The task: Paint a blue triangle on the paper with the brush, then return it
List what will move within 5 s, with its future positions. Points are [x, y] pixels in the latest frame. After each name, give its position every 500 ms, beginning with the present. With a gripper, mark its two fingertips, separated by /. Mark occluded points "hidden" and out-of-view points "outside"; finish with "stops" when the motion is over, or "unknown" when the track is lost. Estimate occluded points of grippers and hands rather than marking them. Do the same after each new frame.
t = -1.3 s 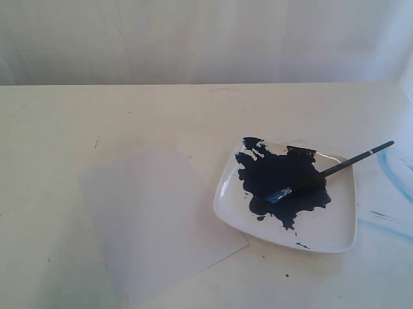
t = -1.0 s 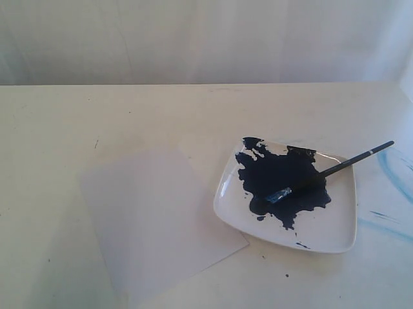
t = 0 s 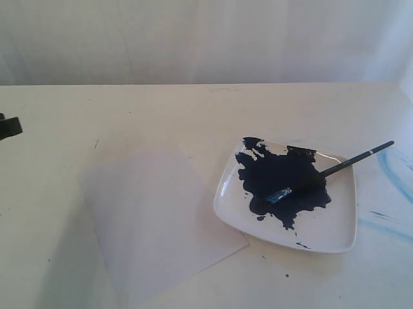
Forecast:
robot's left gripper: [4, 74]/[6, 74] [77, 102]/[78, 100] [111, 133]/[112, 132] [110, 147]/[111, 145] [112, 145]/[113, 144] [117, 146]/[118, 145] [117, 150]/[118, 149] [117, 149]/[119, 148] [121, 146]/[122, 145] [118, 150]/[119, 149] [118, 150]/[119, 149]

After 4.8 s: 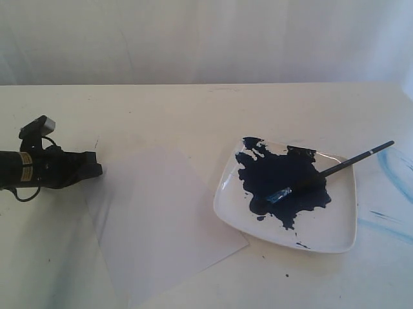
robot's right gripper: outside outside outside outside outside outside outside outside [400, 153]/outside [383, 126]/outside [359, 134]/[390, 171]

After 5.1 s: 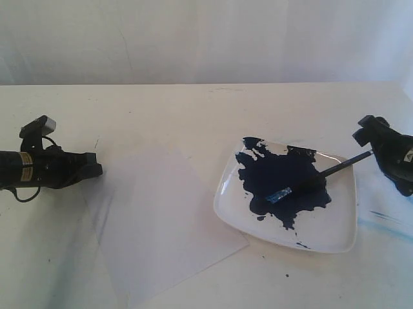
black paintbrush: [322, 175] [322, 175] [322, 175] [322, 175] [322, 175] [322, 175] [321, 174] [332, 184] [332, 149] [327, 138] [320, 126]
robot's right gripper: [357, 135]/[387, 170] [344, 139]/[370, 169] [343, 140]/[365, 164] [339, 147]/[356, 168] [338, 151]/[352, 167] [343, 151]/[355, 164] [347, 152]/[356, 162] [345, 143]/[349, 147] [341, 101]/[345, 104] [336, 76]/[340, 78] [318, 78]/[322, 79]

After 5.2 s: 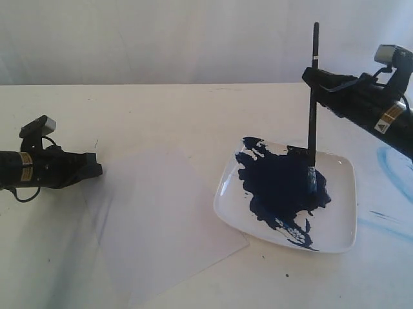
black paintbrush: [313, 117] [307, 105] [302, 104] [296, 91] [283, 90] [273, 88] [263, 84] [250, 92] [242, 106] [230, 113] [229, 113]
robot's right gripper: [305, 73]/[309, 74] [297, 60]/[301, 60] [287, 61]/[291, 60] [278, 50]/[282, 47] [267, 50]/[271, 48] [248, 46]/[252, 45] [249, 37]/[254, 36] [234, 46]/[239, 45] [224, 64]/[229, 63] [213, 68]/[217, 67] [211, 70]/[216, 68]

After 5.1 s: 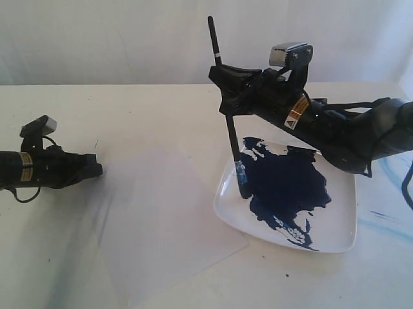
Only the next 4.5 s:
black paintbrush: [229, 113] [227, 118] [216, 107] [185, 91] [153, 97] [123, 111] [96, 127] [80, 145] [81, 152] [82, 154]
robot's right gripper: [211, 71]/[215, 69] [204, 79]/[208, 77] [205, 61]/[209, 59] [163, 36]/[168, 33] [120, 20]/[126, 18] [87, 42]/[93, 41] [60, 85]/[66, 84] [44, 101]/[50, 99] [43, 111]/[48, 108] [45, 112]/[50, 109]

